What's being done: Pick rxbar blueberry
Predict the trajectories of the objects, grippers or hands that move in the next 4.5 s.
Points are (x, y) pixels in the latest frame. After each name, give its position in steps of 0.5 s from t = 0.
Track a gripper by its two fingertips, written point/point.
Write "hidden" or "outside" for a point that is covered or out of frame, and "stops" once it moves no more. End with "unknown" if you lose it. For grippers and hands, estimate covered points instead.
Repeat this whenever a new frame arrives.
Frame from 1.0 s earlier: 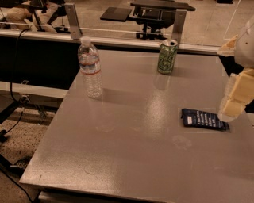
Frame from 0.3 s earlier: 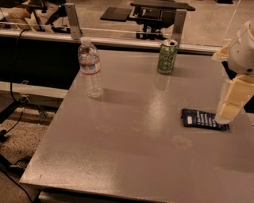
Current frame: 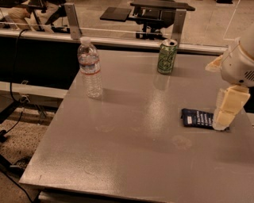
dark blue RXBAR snack bar: (205, 120) (205, 120) (205, 120) (205, 120) (205, 120) (208, 125) (209, 123) (203, 122) (200, 122) (200, 122)
robot gripper: (207, 69)/(218, 127) (204, 83)/(218, 137) (204, 88)/(220, 141) (203, 96)/(218, 142) (202, 109)/(212, 138) (203, 115)/(210, 131) (205, 113)/(211, 128) (206, 109)/(210, 115) (205, 96)/(208, 99) (202, 85)/(205, 88)

